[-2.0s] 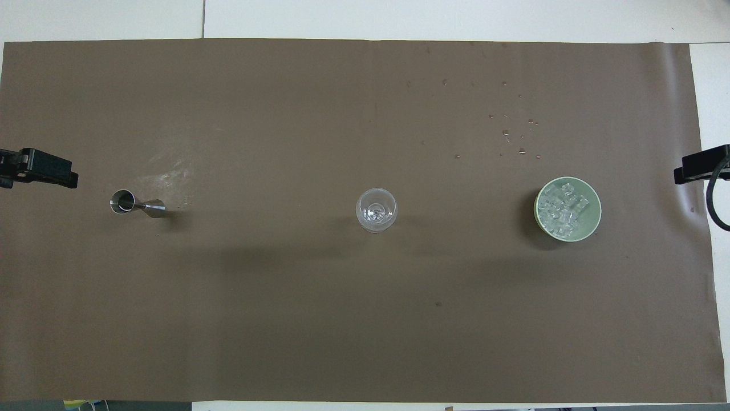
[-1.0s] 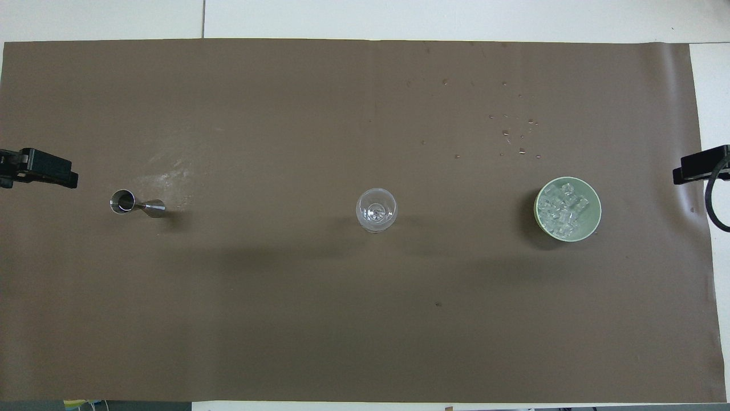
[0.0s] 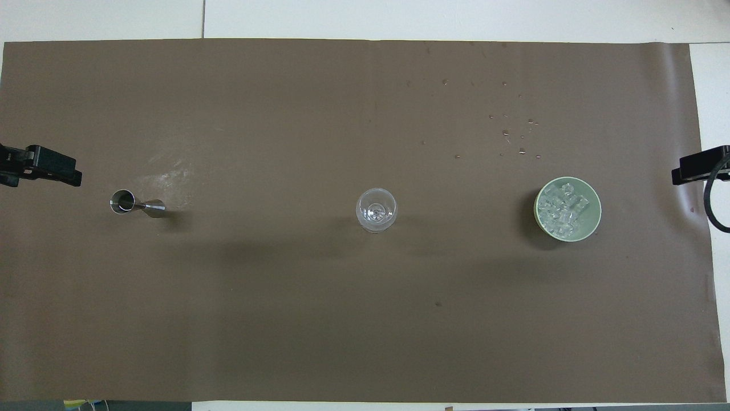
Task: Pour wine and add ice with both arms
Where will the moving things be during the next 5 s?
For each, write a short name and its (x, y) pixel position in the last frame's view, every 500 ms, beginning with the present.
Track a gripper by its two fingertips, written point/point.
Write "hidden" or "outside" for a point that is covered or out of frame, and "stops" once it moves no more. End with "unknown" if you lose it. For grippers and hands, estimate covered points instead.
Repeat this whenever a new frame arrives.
robot's left gripper: (75, 180)/(15, 181) (83, 158)/(37, 175) (94, 159)/(64, 195) (98, 157)/(89, 199) (109, 184)/(110, 225) (122, 194)/(134, 233) (121, 193)/(140, 229) (135, 187)/(155, 222) (133, 186)/(154, 220) (143, 193)/(153, 209) (141, 196)/(146, 204)

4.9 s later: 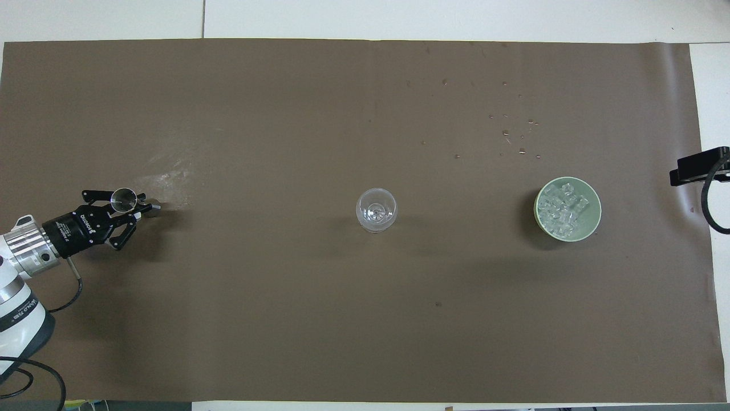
steel jigger: (133, 203) (126, 198) (132, 190) (177, 173) (242, 159) (305, 172) (332, 195) (336, 198) (347, 195) (350, 198) (352, 200)
robot's left gripper: (143, 195)/(149, 204) (136, 195)/(141, 203) (139, 181)/(145, 190) (183, 167)/(189, 177) (252, 158)/(256, 169) (310, 173)/(312, 185) (327, 188)/(327, 200) (327, 186)/(327, 198) (337, 185)/(336, 197) stops

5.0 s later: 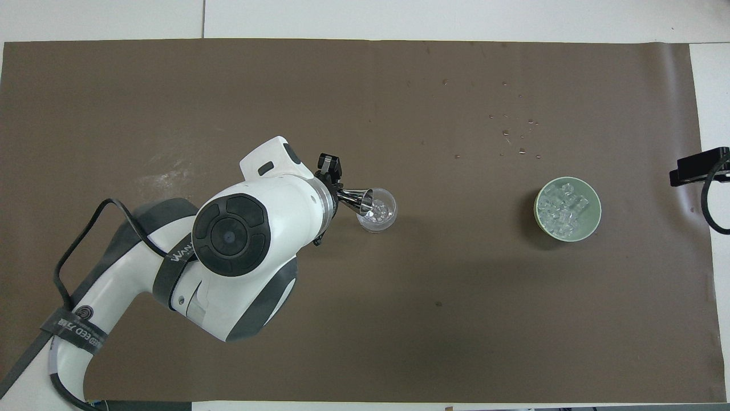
steel jigger: (352, 200) (352, 199) (353, 199) (356, 201) (358, 200) (353, 192) (333, 179) (279, 160) (176, 148) (143, 156) (138, 160)
robot's left gripper: (337, 184)/(334, 195) (334, 182)/(330, 193) (336, 179)/(331, 190) (342, 180)/(336, 190) (344, 180)/(338, 190) (342, 180)/(338, 191) (323, 166)/(322, 178) (269, 152)/(269, 163) (172, 144)/(175, 155) (142, 151)/(147, 160) (144, 155)/(151, 162)
robot's right gripper: outside/(677, 178) outside/(677, 178) outside/(677, 178) outside/(677, 178) outside/(673, 185) (687, 212)/(631, 211) (620, 201)/(578, 203) (587, 207)/(553, 210) (585, 215)/(557, 216) stops

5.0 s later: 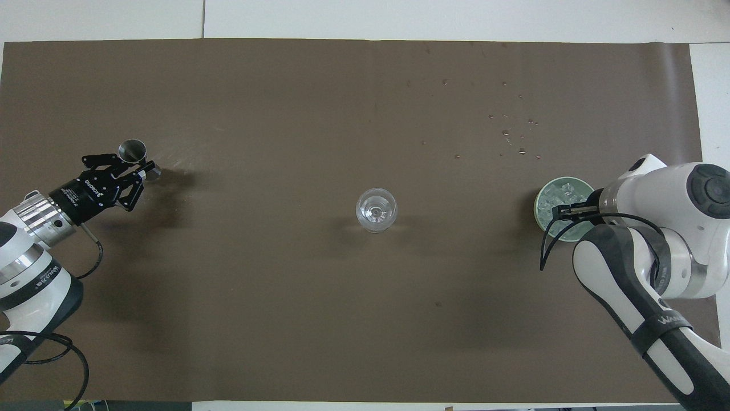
steel jigger: (138, 159) (141, 177) (143, 189) (141, 194) stops
clear ice cube: (562, 216) (562, 216) (562, 216) (562, 216) (562, 216) (562, 216) (567, 207) (568, 179) (483, 146) hidden hidden
robot's left gripper: (144, 154)/(150, 161) (148, 170)/(155, 177) (147, 185)/(154, 192) (138, 182)/(160, 201) (136, 184)/(164, 214) (123, 197)/(144, 232) (101, 189)/(109, 230) (52, 160)/(42, 204) (82, 142)/(47, 178) (112, 156)/(62, 175) (75, 163)/(14, 175)
robot's right gripper: (582, 213)/(557, 214) (582, 214)/(556, 215) (579, 213)/(556, 215) (577, 212)/(557, 213) (577, 215)/(556, 216) (573, 217)/(560, 217) (573, 212)/(563, 213) (583, 183)/(571, 183) (501, 159)/(489, 156) (395, 173)/(382, 170) (384, 189)/(373, 186)

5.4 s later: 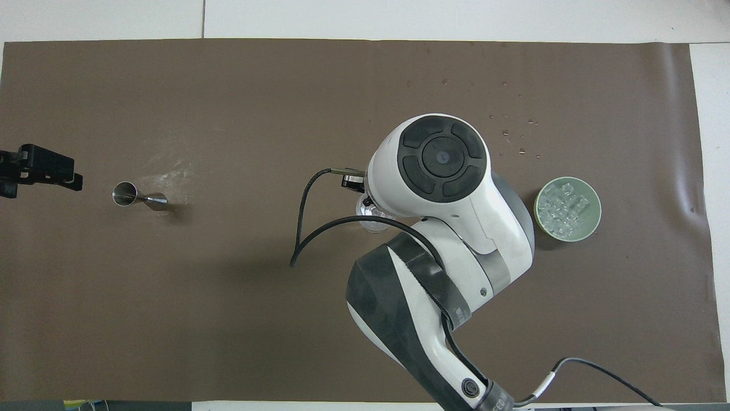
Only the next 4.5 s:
robot's right gripper: (386, 192)/(374, 190) (382, 197)/(371, 194) (391, 199)/(364, 193) (443, 174)/(402, 162) (607, 145)/(551, 128) (711, 171)/(647, 159) outside/(676, 183) outside/(686, 200) outside/(700, 209) outside/(709, 209)

